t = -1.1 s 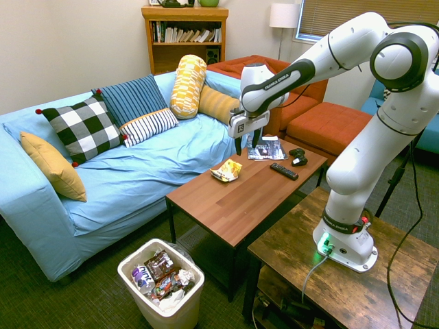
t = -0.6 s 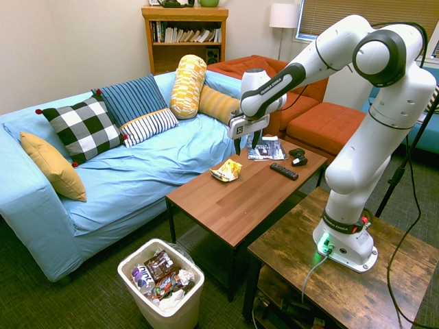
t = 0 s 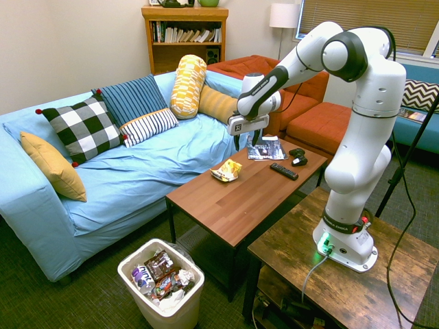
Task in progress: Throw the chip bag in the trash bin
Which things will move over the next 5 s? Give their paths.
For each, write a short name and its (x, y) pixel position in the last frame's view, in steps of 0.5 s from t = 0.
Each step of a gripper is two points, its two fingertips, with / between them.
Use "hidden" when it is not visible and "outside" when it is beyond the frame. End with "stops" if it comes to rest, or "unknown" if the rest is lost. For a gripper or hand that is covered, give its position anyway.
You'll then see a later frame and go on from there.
yellow chip bag: (227, 171) (227, 171) (227, 171) (227, 171) (227, 171) (227, 171) (227, 171) (226, 170) (217, 172) (194, 194) (172, 217)
robot gripper: (237, 151)/(253, 146) (231, 155)/(246, 152) (228, 158)/(242, 156) (228, 162)/(241, 160) (227, 166)/(240, 164) (226, 171)/(239, 168) (229, 172)/(239, 169) (230, 172)/(236, 169) (222, 172)/(227, 169) (198, 194)/(204, 190) (174, 215)/(180, 210)

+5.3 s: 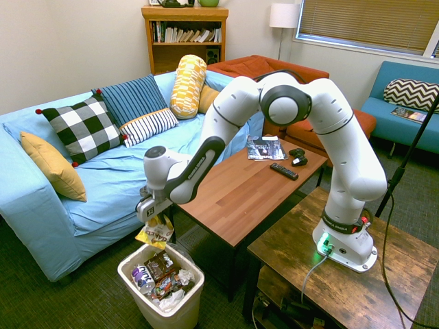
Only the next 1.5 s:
yellow chip bag: (156, 232) (161, 256) (167, 266) (171, 268)
robot gripper: (158, 230)/(165, 223) (161, 255)/(167, 250) (158, 266)/(170, 256) (155, 268)/(172, 254)

